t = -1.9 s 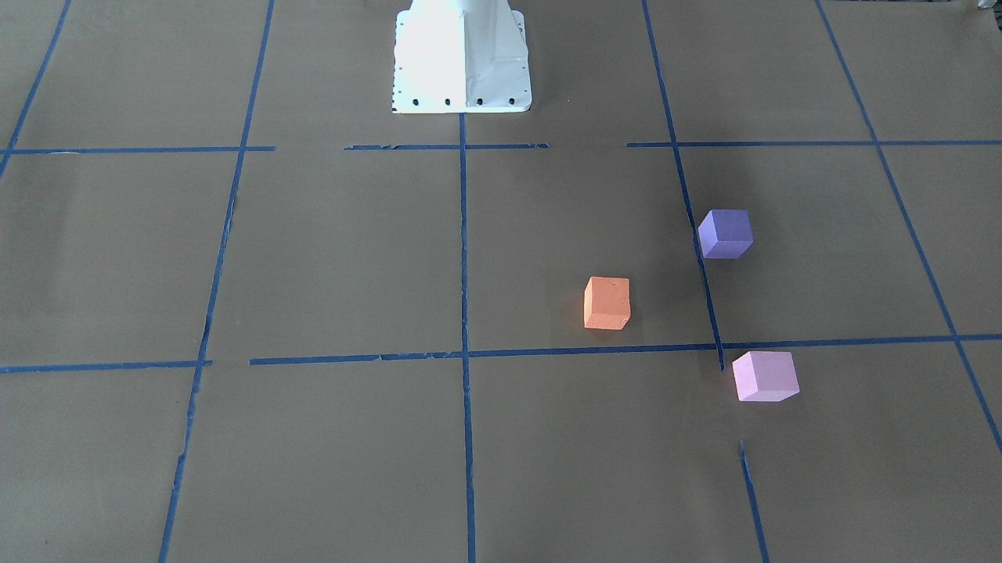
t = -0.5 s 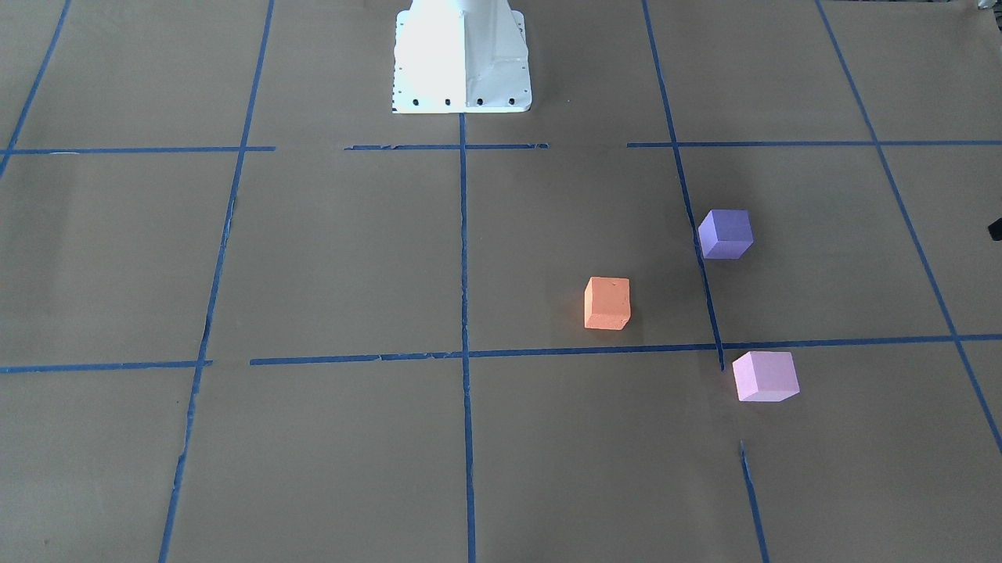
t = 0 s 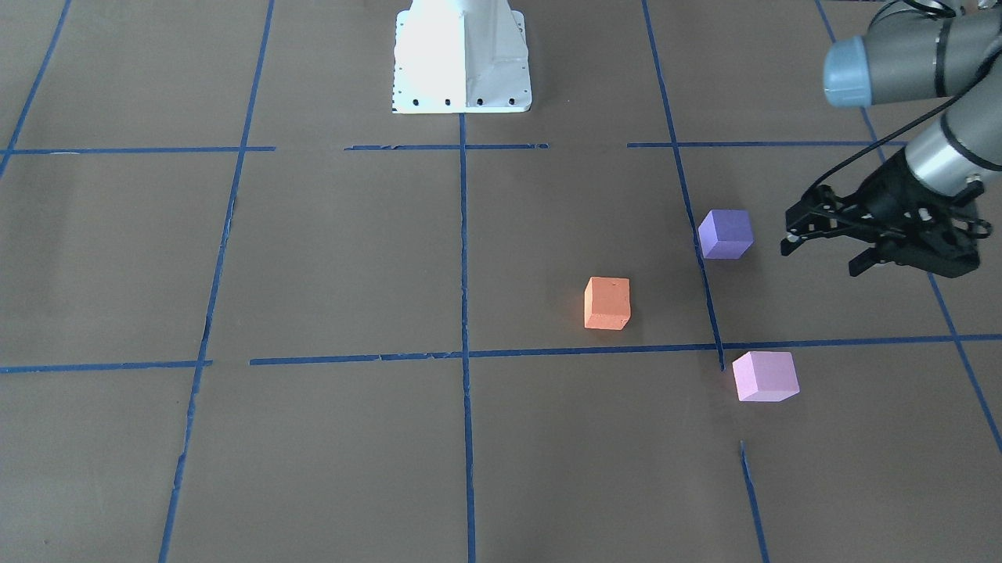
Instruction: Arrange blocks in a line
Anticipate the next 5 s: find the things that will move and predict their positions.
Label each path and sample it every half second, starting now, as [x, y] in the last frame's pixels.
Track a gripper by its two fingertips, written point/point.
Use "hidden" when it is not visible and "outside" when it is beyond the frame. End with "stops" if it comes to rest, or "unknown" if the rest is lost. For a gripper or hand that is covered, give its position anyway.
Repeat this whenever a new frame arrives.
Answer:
orange block: [607, 303] [607, 303] [607, 303] [607, 303] [607, 303] [607, 303] [607, 303] [608, 303] [631, 304] [657, 304] [706, 296]
robot's left gripper: [849, 272]/[785, 252] [697, 283]/[636, 262] [649, 295]/[590, 279] [648, 293]/[590, 285] [638, 289]/[583, 284] [634, 296]/[579, 290] [634, 306]/[580, 301] [628, 314]/[579, 309] [616, 314]/[583, 310] [682, 311]/[647, 309] [755, 297]/[721, 295]

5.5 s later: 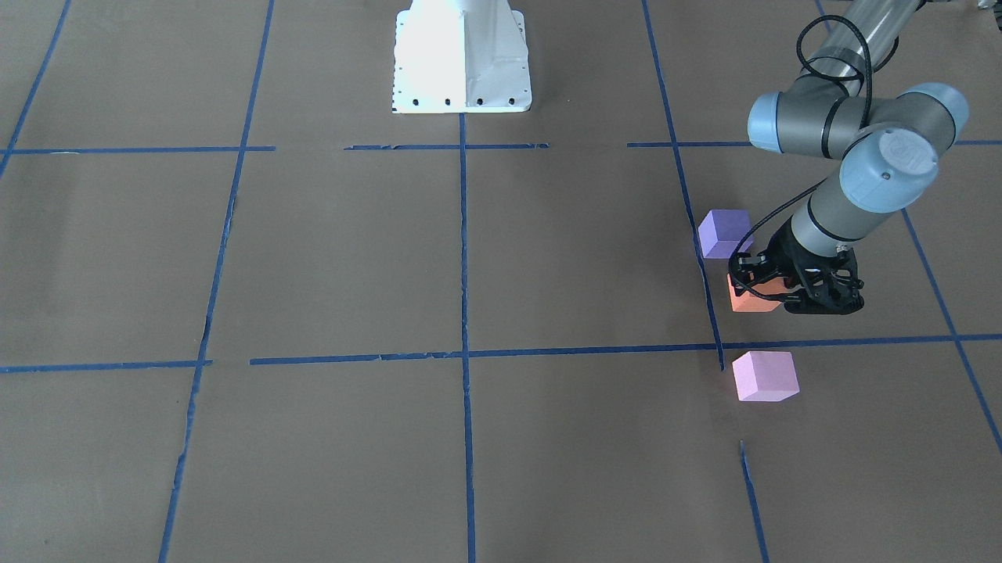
robot's left gripper: [769, 296]/[737, 295] [767, 307]/[736, 306] [763, 307]/[733, 307] [759, 307]/[729, 307] [756, 309]/[727, 309] [768, 307]/[719, 306] [779, 296]/[726, 293] [843, 283]/[782, 282] [937, 289]/[868, 281] outside outside

